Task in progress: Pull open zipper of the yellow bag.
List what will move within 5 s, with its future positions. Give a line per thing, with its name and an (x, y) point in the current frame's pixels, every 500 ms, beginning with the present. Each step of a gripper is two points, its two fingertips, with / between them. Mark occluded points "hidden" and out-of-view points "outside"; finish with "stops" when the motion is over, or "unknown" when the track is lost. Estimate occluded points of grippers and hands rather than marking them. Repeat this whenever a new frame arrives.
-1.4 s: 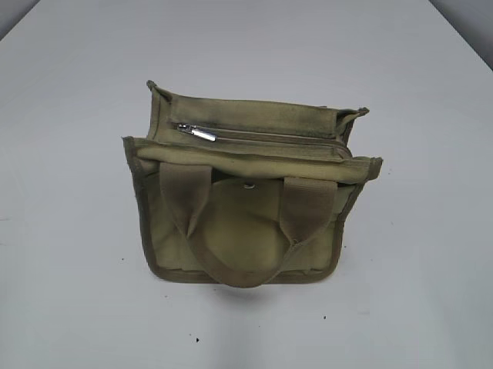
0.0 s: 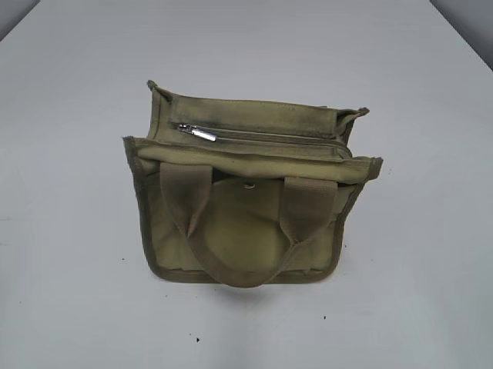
silver zipper pull: (197, 132) (197, 132) (197, 132) (200, 132) (205, 134) (206, 133) (203, 133) (198, 131) (197, 131) (195, 136) (208, 142)
robot's left gripper: outside outside (95, 109)/(121, 94) (166, 111)/(189, 97) (182, 117)/(205, 104) (198, 104)/(203, 102) (191, 101)/(195, 99) (185, 97)/(188, 96) stops
robot's right gripper: outside outside (408, 156)/(446, 114) (285, 128)/(308, 96) (257, 117)/(280, 87) (229, 122)/(249, 89) (217, 122)/(235, 87) (208, 129)/(220, 106) (192, 139)/(201, 114) (199, 149)/(204, 133) (214, 152)/(214, 152)

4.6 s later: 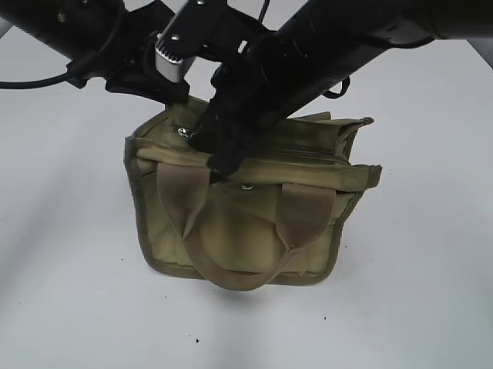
silver zipper pull: (195, 137) (214, 143) (305, 155) (358, 165) (351, 163) (346, 162) stops
robot's left gripper: (184, 98)/(188, 97) (185, 99)/(189, 98) (187, 99)/(190, 97) (186, 98)/(190, 96) (116, 83)/(142, 81) outside outside stops
robot's right gripper: (200, 150)/(204, 136) (221, 152)/(221, 152) (336, 173)/(336, 173) (389, 183)/(390, 182) (402, 202)/(451, 172) outside outside outside outside outside outside

